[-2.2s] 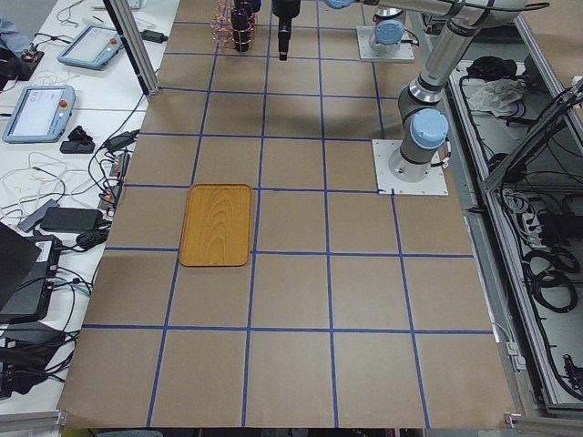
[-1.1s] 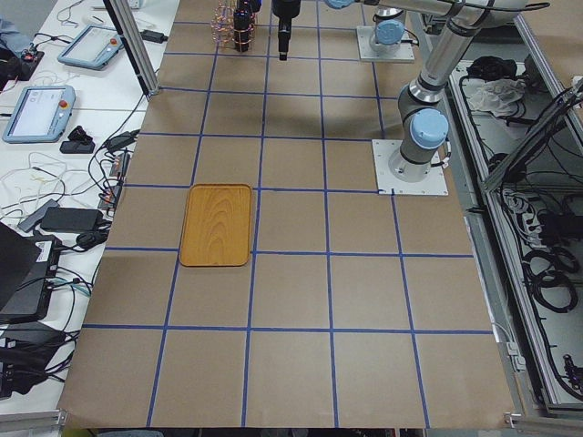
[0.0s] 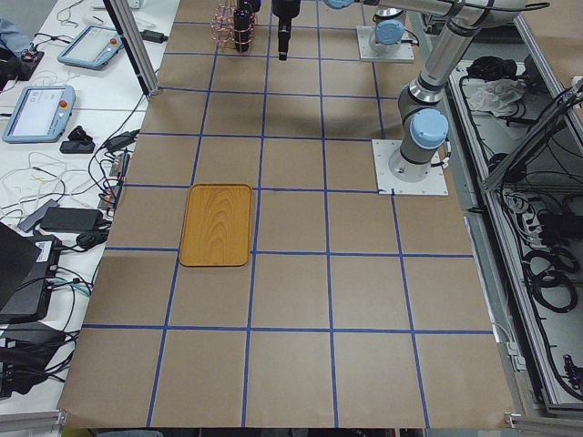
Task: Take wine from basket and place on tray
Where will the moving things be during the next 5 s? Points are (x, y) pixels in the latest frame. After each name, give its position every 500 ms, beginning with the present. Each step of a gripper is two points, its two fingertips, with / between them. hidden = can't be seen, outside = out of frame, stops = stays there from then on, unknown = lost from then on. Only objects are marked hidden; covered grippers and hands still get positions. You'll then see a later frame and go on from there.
dark wine bottle: hidden hidden hidden hidden hidden hidden (269, 49) (275, 63) (283, 80) (287, 86) (291, 91)
robot's left gripper: (283, 60)/(285, 41) (283, 60)/(285, 41) (283, 60)/(285, 41) (283, 60)/(285, 41) (283, 62)/(285, 43) (282, 73)/(283, 55) (280, 94)/(279, 74) (279, 110)/(277, 88) (279, 118)/(277, 96) stops
robot's right gripper: outside outside outside outside outside outside (272, 7)/(273, 3) (280, 40)/(282, 35) (290, 62)/(292, 57) (296, 71)/(298, 65) (282, 49)/(287, 36)

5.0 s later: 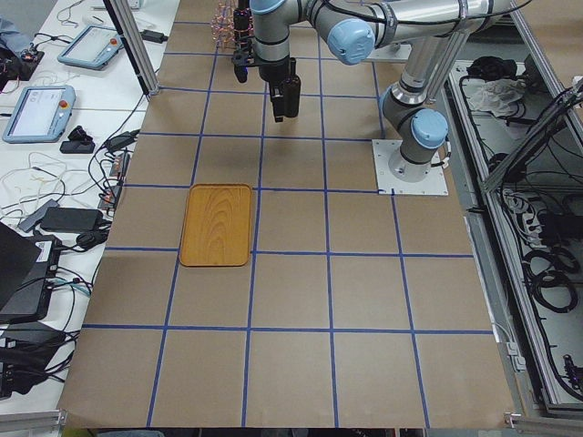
dark wine bottle: (291, 92) (291, 92) (291, 92) (291, 92) (291, 92) (291, 92) (291, 92) (291, 92) (291, 92) (286, 96) (268, 108)
robot's left gripper: (279, 121)/(276, 99) (275, 89)/(275, 69) (283, 62)/(283, 45) (287, 67)/(286, 49) (294, 66)/(292, 48) (296, 69)/(294, 52) (294, 73)/(292, 57) (294, 74)/(293, 61) (295, 74)/(293, 64) (294, 72)/(293, 66) (278, 66)/(277, 60)
robot's right gripper: (280, 44)/(285, 31) outside outside outside outside outside outside outside stops

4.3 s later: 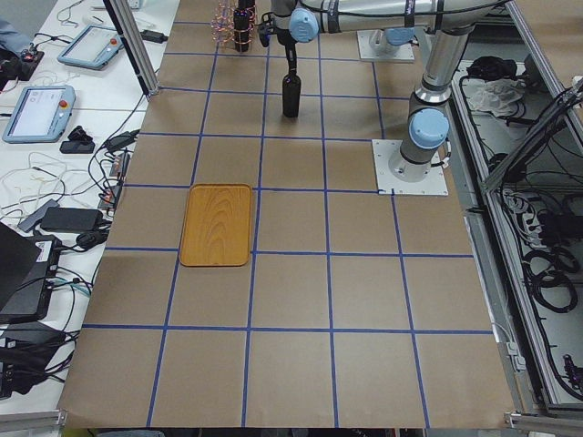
dark wine bottle: (291, 92) (273, 104) (255, 116) (239, 140) (226, 178) (212, 216) (212, 221) (210, 221) stops
robot's left gripper: (294, 73)/(294, 67) (285, 67)/(284, 61) (262, 81)/(263, 74) (241, 124)/(244, 116) (222, 171)/(225, 162) (212, 202)/(215, 193) (213, 208)/(215, 199) (214, 208)/(216, 199) (212, 210)/(216, 190) (226, 182)/(231, 157) (243, 102)/(247, 82)

